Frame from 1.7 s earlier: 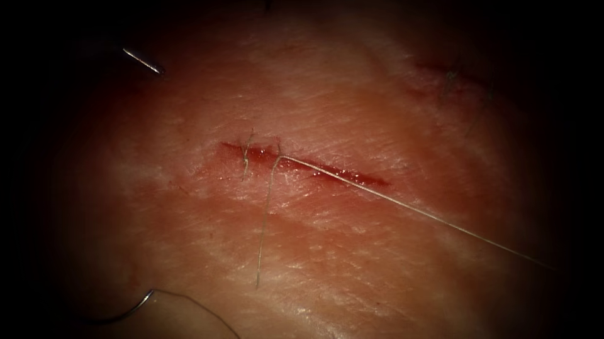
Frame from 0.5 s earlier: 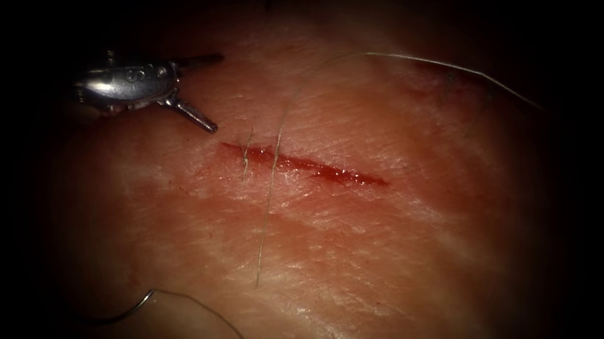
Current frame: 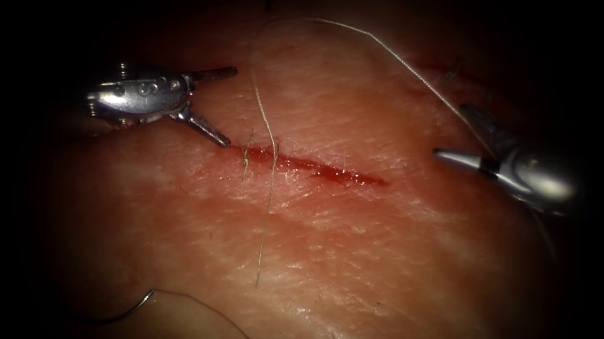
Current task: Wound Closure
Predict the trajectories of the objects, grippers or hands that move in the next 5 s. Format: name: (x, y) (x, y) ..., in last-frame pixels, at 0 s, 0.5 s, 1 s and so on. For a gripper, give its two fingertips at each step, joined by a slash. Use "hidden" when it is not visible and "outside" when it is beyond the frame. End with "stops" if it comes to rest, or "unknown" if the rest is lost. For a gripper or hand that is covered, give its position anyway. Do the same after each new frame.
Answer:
thin suture thread: (349, 27) (357, 64) (368, 103) (396, 146) (414, 175) (415, 185) (412, 190) (393, 179) (375, 168) (389, 155) (393, 188)
left gripper: (236, 71)/(228, 143) (239, 95)/(232, 158) (244, 110)/(239, 167) (255, 89)/(258, 154) (268, 84)/(274, 150) (285, 100)/(286, 160) (293, 112)/(289, 163) (262, 105)/(259, 139) (230, 99)/(228, 116) (258, 116)/(254, 127) (306, 172)/(303, 183)
right gripper: (462, 106)/(435, 153) (406, 97)/(393, 122) (357, 90)/(354, 97) (331, 91)/(328, 99) (311, 97)/(308, 105) (299, 110)/(296, 118) (294, 117)/(291, 125) (314, 97)/(311, 105) (334, 78)/(332, 85) (269, 85)/(268, 92) (217, 116)/(216, 124)

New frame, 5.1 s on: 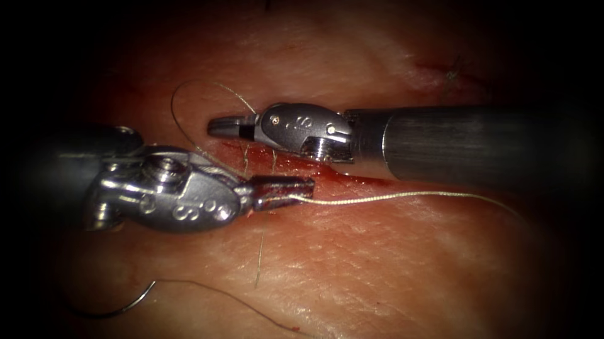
thin suture thread: (392, 197) (387, 231) (387, 223) (387, 215) (393, 205) (396, 202) (396, 206) (396, 207) (366, 169) (308, 160) (269, 163)
left gripper: (314, 185)/(312, 195) (354, 216)/(351, 227) (330, 209)/(327, 219) (306, 202)/(304, 211) (283, 172)/(282, 180) (259, 149)/(257, 158) (251, 148)/(250, 157) (249, 153)/(248, 162) (234, 177)/(233, 185) (216, 224)/(215, 232) (184, 292)/(183, 300)
right gripper: (210, 122)/(209, 131) (164, 105)/(163, 114) (170, 87)/(172, 105) (176, 69)/(180, 95) (210, 88)/(228, 130) (232, 144)/(262, 190) (235, 215)/(270, 252) (238, 257)/(251, 268) (251, 216)/(258, 222) (264, 167)/(270, 174) (272, 129)/(276, 137)

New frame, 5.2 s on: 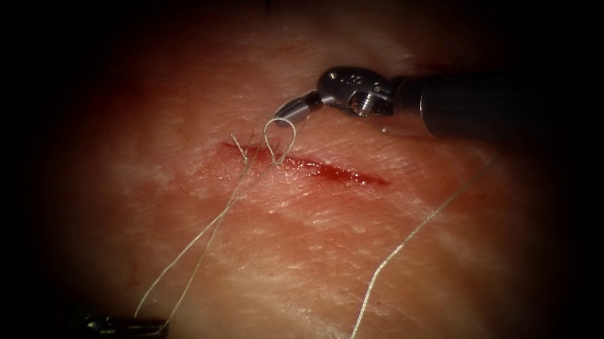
curved suture needle: hidden (98, 332) (97, 332) (96, 331) (96, 331) (92, 330) (90, 328) (90, 328) stops
left gripper: (168, 324)/(167, 331) outside outside outside outside outside (114, 249)/(114, 259) (112, 212)/(113, 222) stops
right gripper: (274, 117)/(278, 124) (280, 105)/(283, 112) (285, 97)/(288, 105) (287, 103)/(289, 111) (301, 100)/(306, 114) (332, 118)/(345, 158) (371, 81)/(384, 126) (360, 57)/(370, 100) (342, 69)/(351, 110) (347, 71)/(354, 109) (366, 65)/(371, 98)

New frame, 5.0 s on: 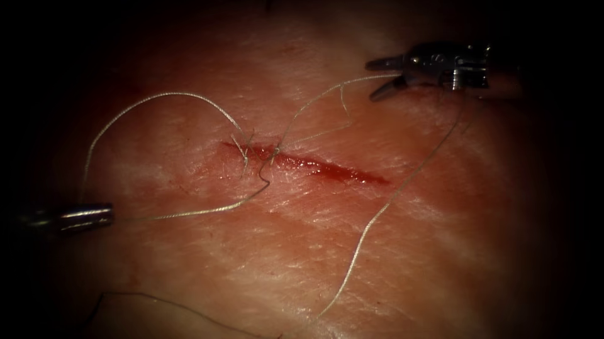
thin suture thread: (262, 174) (297, 155) (337, 158) (354, 155) (354, 148) (354, 148) (377, 155) (389, 175) (394, 195) (384, 208) (382, 221)
curved suture needle: (88, 324) (84, 320) (92, 312) (100, 306) (102, 304) (102, 304) (102, 304) (104, 301) (106, 299) stops
left gripper: (111, 209)/(112, 220) outside outside (28, 127)/(46, 221) (57, 125)/(77, 223) (136, 109)/(151, 214) (151, 111)/(164, 214) (145, 110)/(158, 210) (138, 107)/(152, 204) (132, 103)/(146, 197) (132, 99)/(146, 192)
right gripper: (366, 65)/(371, 98) (446, 107)/(449, 121) outside outside (397, 113)/(384, 158) (373, 122)/(361, 165) (390, 148)/(388, 163) outside outside outside outside

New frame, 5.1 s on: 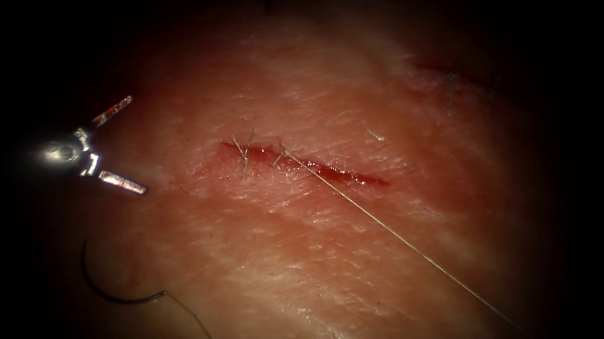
thin suture thread: (382, 224) (376, 213) (376, 213) (376, 213) (353, 220) (311, 231) (271, 230) (252, 226) (237, 226) stops
left gripper: (132, 98)/(146, 191) (168, 105)/(178, 200) (298, 152)/(295, 244) (387, 195)/(379, 282) (406, 239)/(402, 282) (397, 284)/(395, 292) (335, 315)/(333, 323) (309, 322)/(307, 331) (307, 305)/(304, 315) (279, 278)/(277, 289) (230, 226)/(227, 236)
right gripper: outside outside outside outside outside outside outside (297, 89)/(297, 98) (192, 119)/(192, 128) (183, 157)/(185, 165) (211, 202)/(214, 210)

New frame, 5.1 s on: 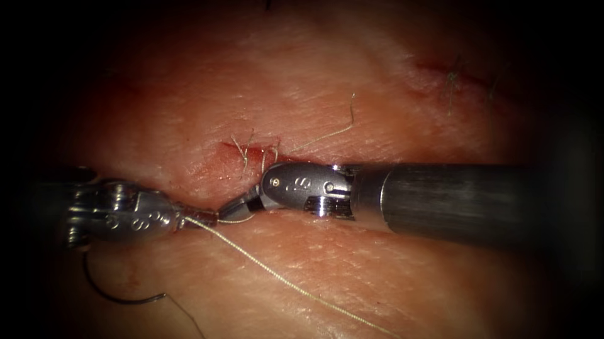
thin suture thread: (234, 222) (265, 191) (289, 173) (297, 184) (299, 193) (293, 198) (292, 193) (285, 194) (270, 200) (257, 210) (250, 217)
left gripper: (220, 216)/(217, 225) (255, 151)/(252, 161) (282, 108)/(280, 118) (285, 100)/(284, 110) (281, 100)/(280, 109) (266, 111)/(266, 121) (262, 132)/(261, 141) (263, 149)/(262, 158) (269, 161)/(268, 170) (271, 171)/(270, 180) (272, 176)/(271, 186)
right gripper: (216, 211)/(220, 219) (231, 224)/(235, 233) (242, 221)/(254, 248) (235, 192)/(246, 234) (234, 168)/(243, 217) (243, 149)/(248, 197) (262, 127)/(263, 167) (267, 110)/(261, 144) (276, 93)/(255, 126) (279, 78)/(251, 110) (278, 71)/(250, 101)

